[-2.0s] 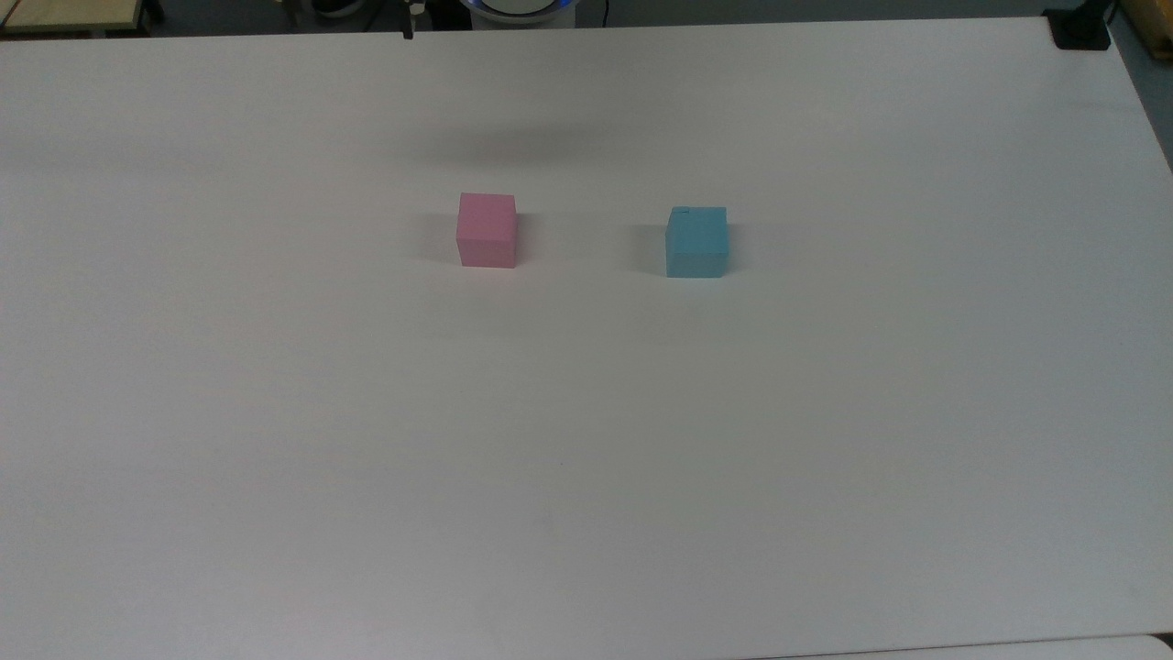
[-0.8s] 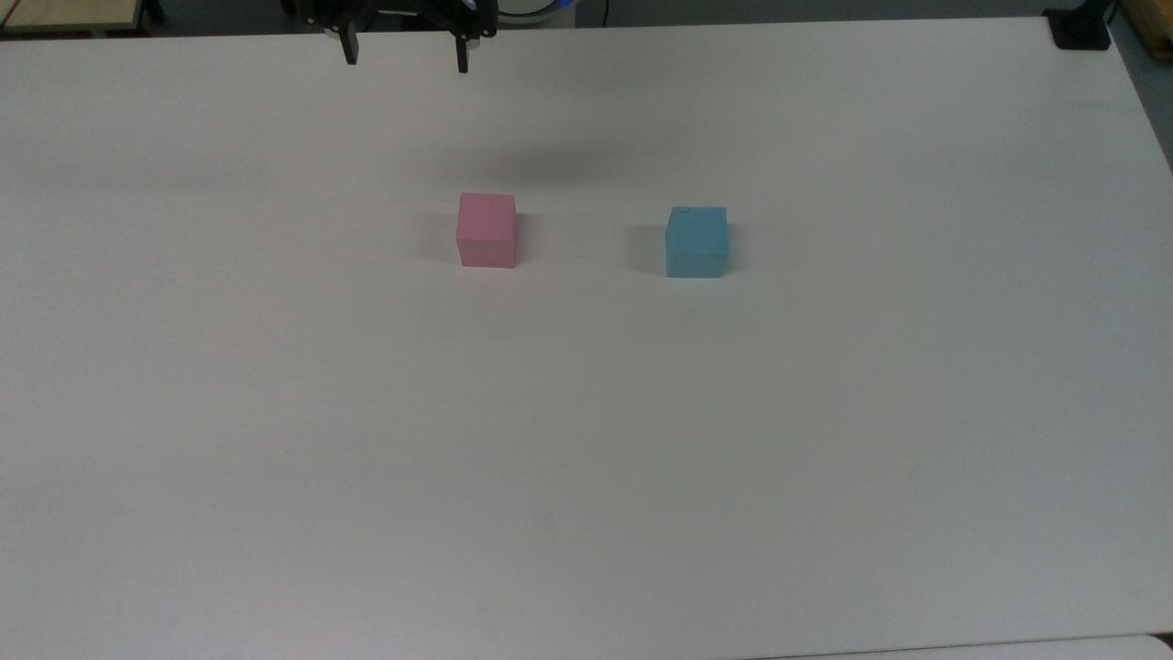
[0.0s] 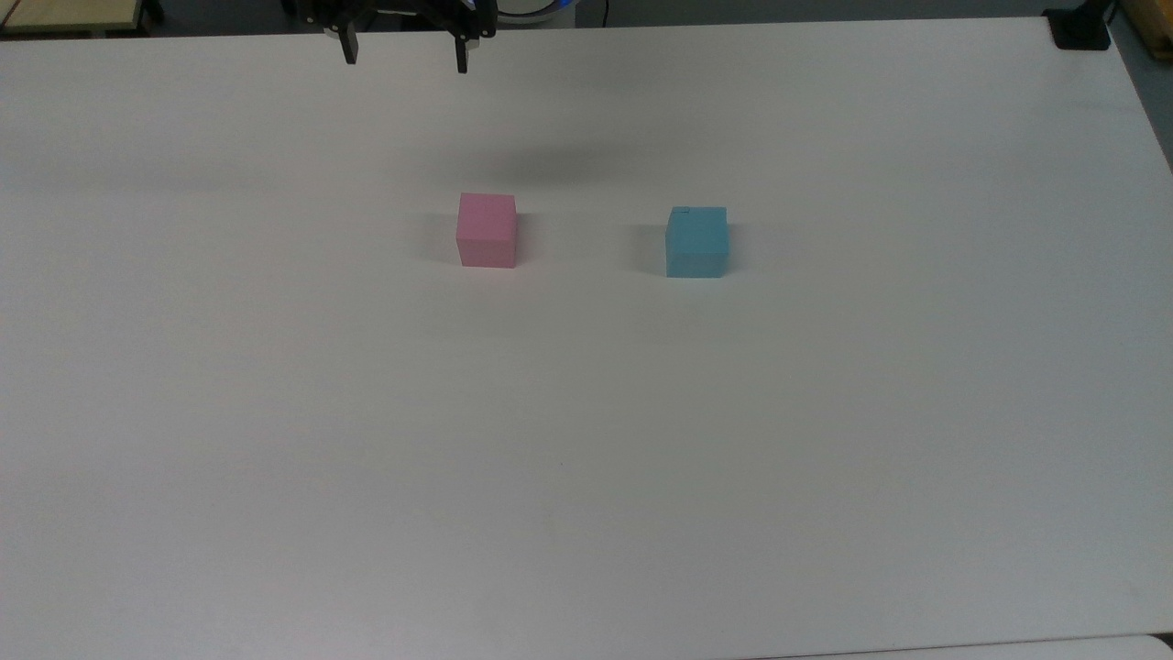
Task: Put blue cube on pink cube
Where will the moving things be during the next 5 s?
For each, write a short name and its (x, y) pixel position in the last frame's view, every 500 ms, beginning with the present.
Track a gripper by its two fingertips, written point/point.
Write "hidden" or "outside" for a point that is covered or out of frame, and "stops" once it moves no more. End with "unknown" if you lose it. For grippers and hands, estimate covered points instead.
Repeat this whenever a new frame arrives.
blue cube: (697, 242) (697, 242) (697, 242) (697, 242) (697, 242) (697, 242) (697, 242) (697, 242) (693, 238) (687, 231) (604, 172)
black two-finger gripper: (352, 62)/(462, 71) (350, 62)/(460, 71) (349, 62)/(458, 71) (370, 65)/(479, 74) (441, 84)/(547, 91) (532, 131)/(630, 136) (608, 171)/(697, 176) (641, 207)/(724, 215) (652, 220)/(726, 227) (657, 217)/(718, 220) (576, 157)/(639, 163)

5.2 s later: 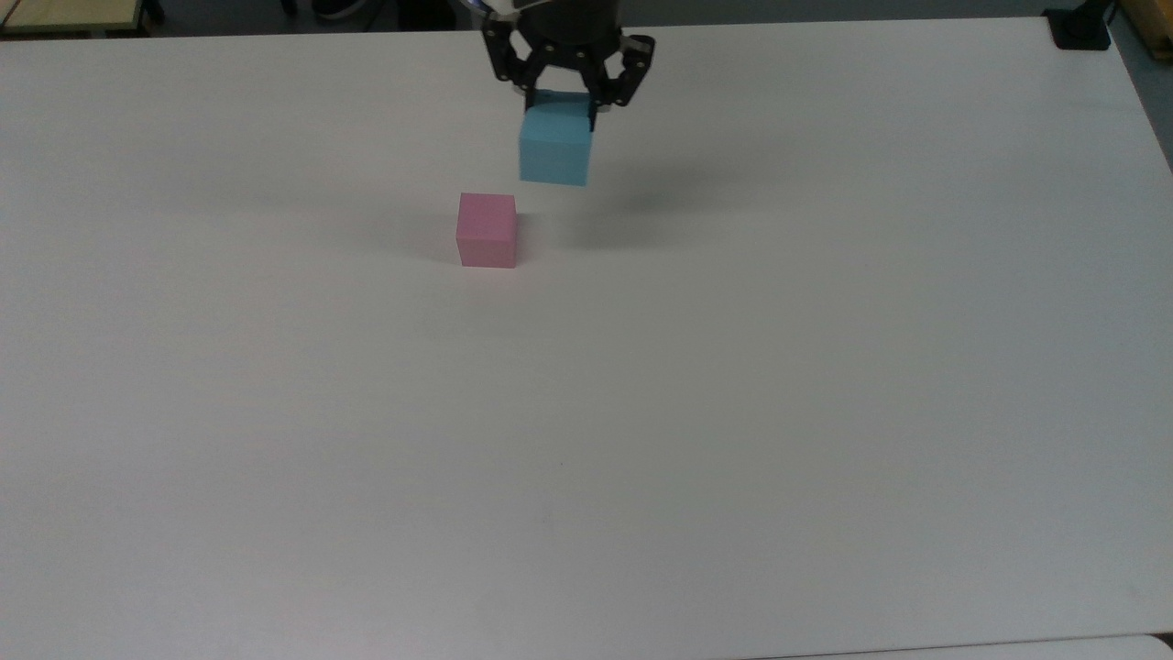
blue cube: (555, 137) (497, 141) (485, 150) (481, 174) (475, 186) (469, 194) stops
black two-finger gripper: (526, 121)/(592, 130) (467, 122)/(531, 134) (458, 132)/(517, 144) (454, 157)/(511, 168) (449, 171)/(505, 182) (443, 179)/(502, 191) (432, 171)/(510, 189) (417, 148)/(505, 172) (384, 79)/(485, 109) (340, 43)/(450, 66) (310, 37)/(423, 53)

